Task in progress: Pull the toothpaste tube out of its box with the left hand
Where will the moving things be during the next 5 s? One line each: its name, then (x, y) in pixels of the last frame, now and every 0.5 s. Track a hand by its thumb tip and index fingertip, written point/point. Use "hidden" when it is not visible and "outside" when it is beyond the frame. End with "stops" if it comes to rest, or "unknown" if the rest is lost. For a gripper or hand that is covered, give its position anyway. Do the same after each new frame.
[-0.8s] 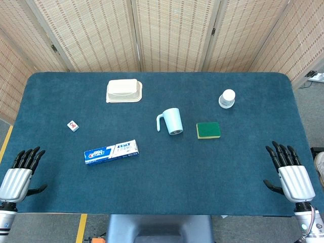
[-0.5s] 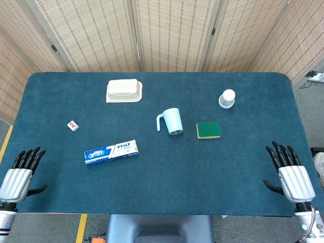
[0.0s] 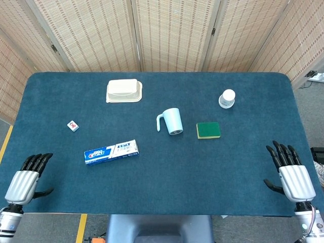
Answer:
blue and white toothpaste box: (111, 152) (111, 152) (111, 152) (111, 152) (111, 152) (111, 152) (104, 153) (97, 151) (92, 145) (85, 139) (67, 122)
left robot hand: (54, 189)/(53, 154) (73, 183)/(78, 152) (88, 176)/(92, 147) (90, 171)/(93, 142) (94, 167)/(97, 142) (95, 166)/(96, 145) (87, 165)/(89, 144) (78, 160)/(84, 138) (74, 151)/(85, 129) (69, 141)/(81, 121) (57, 127)/(71, 109)

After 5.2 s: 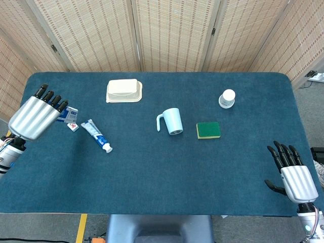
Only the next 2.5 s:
blue and white toothpaste box: (57, 112) (74, 127) (70, 134) (60, 144) stops
toothpaste tube with white cap: (97, 136) (86, 144) stops
left robot hand: (51, 119)/(67, 102) (54, 129)/(68, 107) (53, 139)/(69, 106) (48, 149)/(56, 114) (40, 168)/(36, 132) (33, 178)/(23, 144)

